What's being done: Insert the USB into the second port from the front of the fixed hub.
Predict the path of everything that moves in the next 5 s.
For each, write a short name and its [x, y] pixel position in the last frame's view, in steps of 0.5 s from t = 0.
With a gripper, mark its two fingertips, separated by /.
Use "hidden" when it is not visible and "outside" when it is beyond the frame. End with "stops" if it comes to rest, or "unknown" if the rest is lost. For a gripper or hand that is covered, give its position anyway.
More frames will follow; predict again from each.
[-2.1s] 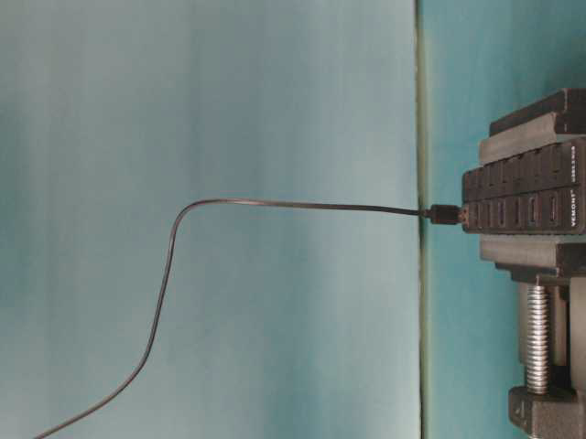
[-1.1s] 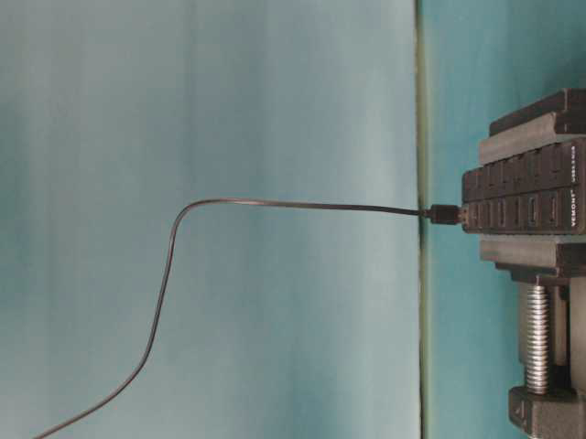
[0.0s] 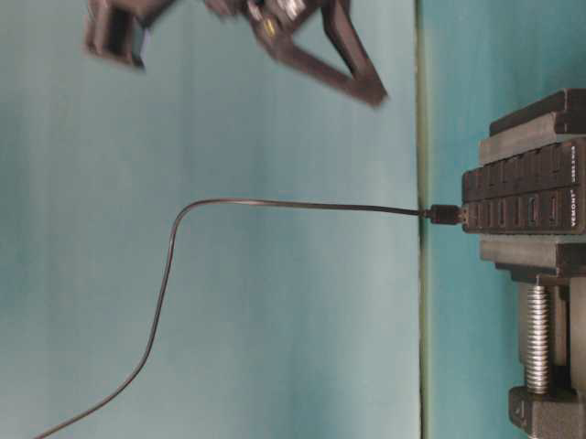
black USB cable plug: [448, 215] [448, 215] [448, 215] [448, 215] [448, 215] [448, 215] [448, 215] [448, 215] [443, 217] [429, 221] [415, 227]
black robot gripper: [381, 101]/[379, 99] [429, 167]/[427, 165] [425, 181]/[423, 179] [423, 195]/[421, 191] [429, 206]/[425, 200] [440, 212]/[436, 206] [445, 220]/[441, 213] [442, 219]/[440, 213] [434, 220]/[433, 216] [417, 225]/[416, 221] [400, 230]/[399, 227]

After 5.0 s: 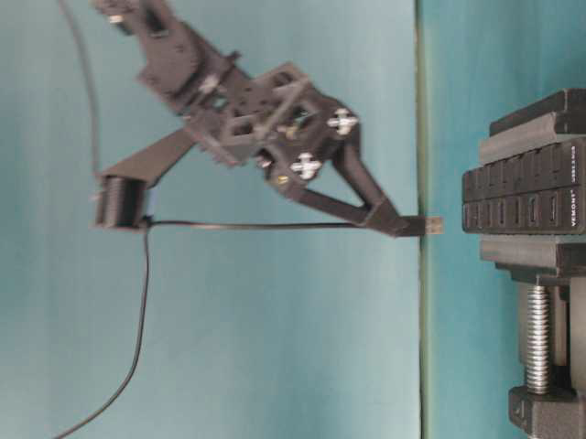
black USB cable plug: [417, 226] [399, 235] [422, 229] [465, 210] [485, 217] [490, 211] [497, 211] [504, 212] [509, 212] stops
black robot gripper: [401, 230]/[400, 226] [383, 239]/[383, 235] [402, 235]/[401, 230] [447, 216]/[445, 211] [468, 222]/[466, 217] [473, 216]/[470, 212] [482, 217]/[479, 213] [492, 219]/[489, 214] [502, 219]/[498, 214] [507, 219]/[502, 214] [510, 219]/[503, 214]

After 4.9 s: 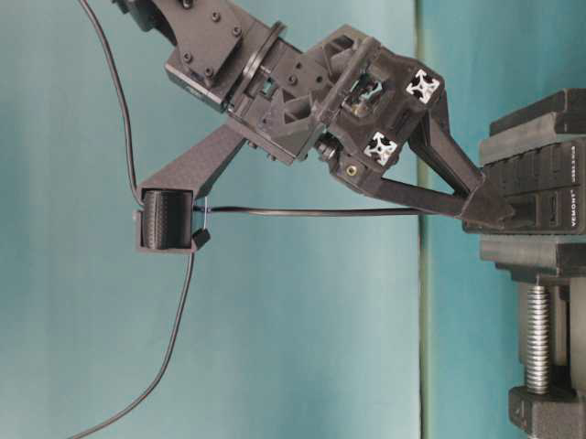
black robot gripper: [508, 219]/[504, 214] [525, 219]/[497, 210] [533, 217]/[488, 206] [510, 210]/[470, 200] [488, 202]/[453, 195] [467, 194]/[435, 190] [450, 184]/[418, 183] [444, 180]/[413, 181] [447, 178]/[416, 179] [452, 175]/[420, 177] [449, 178]/[417, 180]

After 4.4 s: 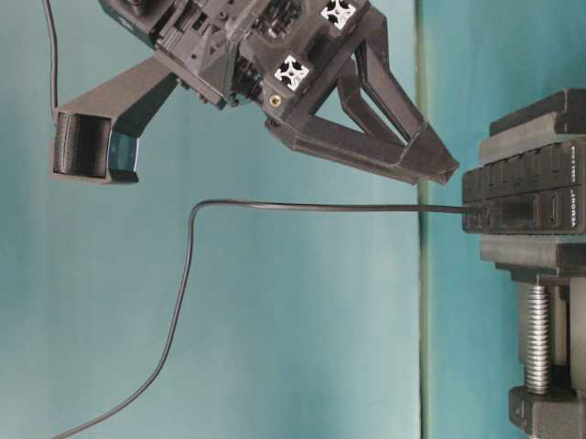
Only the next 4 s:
black robot gripper: [452, 174]/[420, 177] [450, 178]/[418, 179] [447, 181]/[415, 182] [446, 184]/[415, 184] [447, 184]/[416, 184] [450, 183]/[419, 184] [456, 182]/[424, 182] stops

